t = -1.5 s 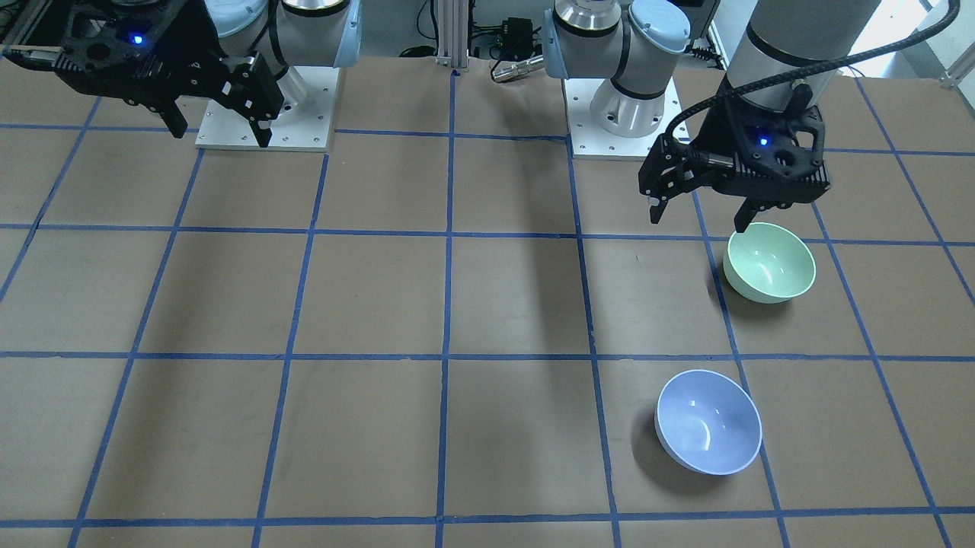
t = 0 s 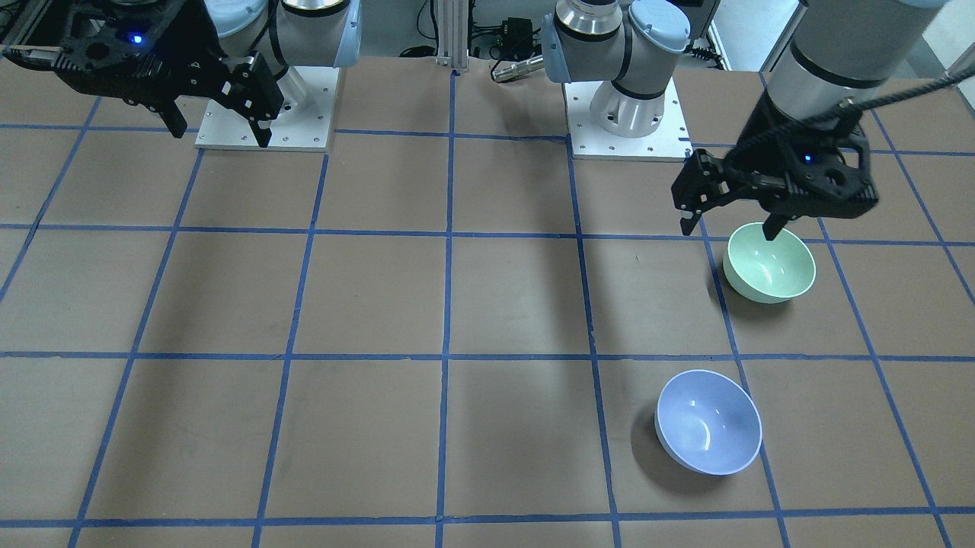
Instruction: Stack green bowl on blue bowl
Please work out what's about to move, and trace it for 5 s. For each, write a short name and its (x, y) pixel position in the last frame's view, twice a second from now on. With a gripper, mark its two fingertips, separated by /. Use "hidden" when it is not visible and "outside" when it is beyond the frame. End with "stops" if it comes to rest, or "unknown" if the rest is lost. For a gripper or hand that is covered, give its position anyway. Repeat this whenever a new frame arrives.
robot's left gripper: (759, 236)/(684, 231) (829, 241)/(762, 243) (857, 230)/(800, 228) (867, 236)/(818, 230) (854, 263)/(808, 255) (833, 268)/(791, 260) (817, 266)/(776, 259) (801, 267)/(777, 263) (790, 265)/(788, 265) (800, 265)/(798, 265) (818, 270)/(816, 269)

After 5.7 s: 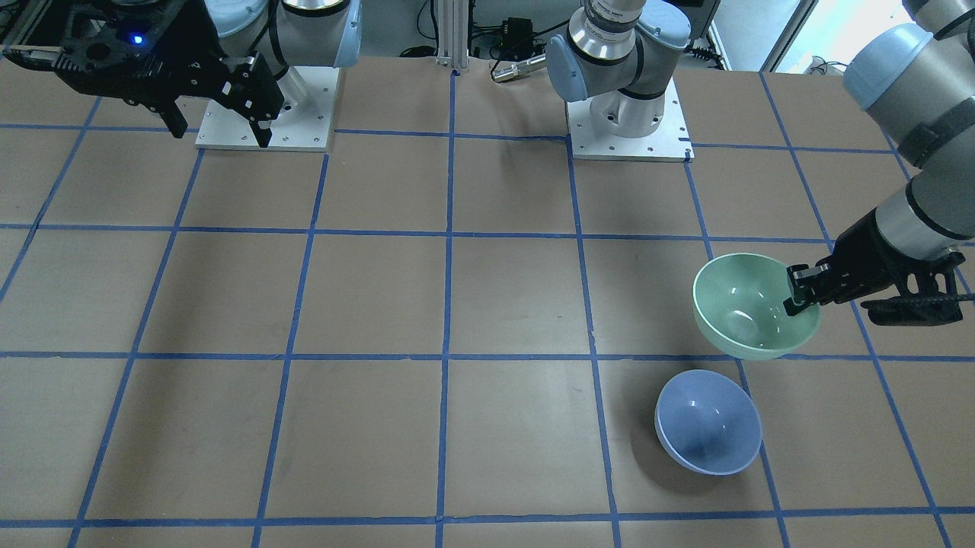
green bowl: (756, 306) (749, 343) (742, 381) (738, 391) (734, 393) (730, 396) (724, 405) (718, 413) stops
robot's left gripper: (790, 311)/(787, 311) (782, 350)/(779, 350) (775, 384)/(772, 385) (765, 391)/(763, 391) (764, 394)/(761, 393) (764, 401)/(761, 400) (760, 401)/(756, 401) (792, 393)/(743, 390) (777, 363)/(714, 357) (755, 302)/(684, 291) (721, 236)/(644, 224)

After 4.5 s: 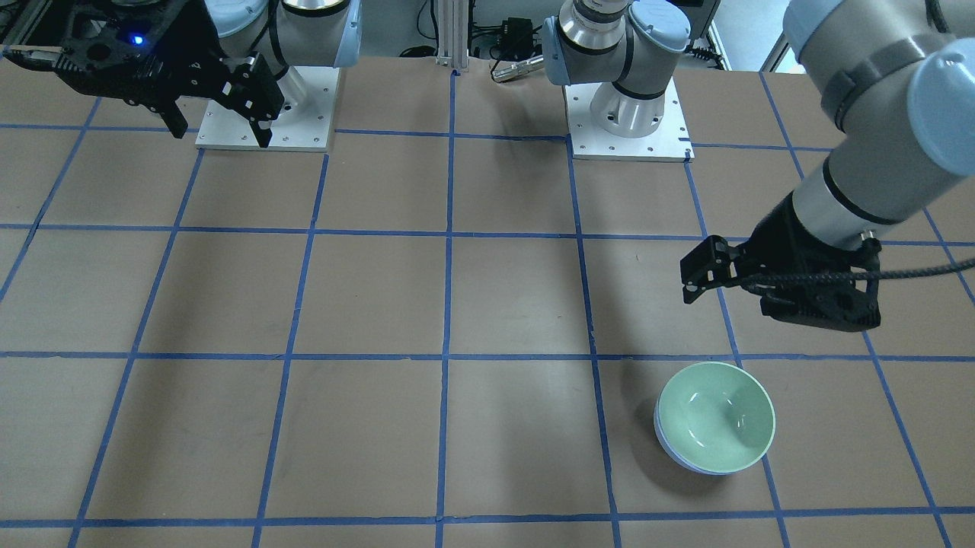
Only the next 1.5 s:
robot's left gripper: (756, 307)/(686, 296) (721, 240)/(645, 228) (720, 208)/(643, 196) (720, 206)/(643, 195)

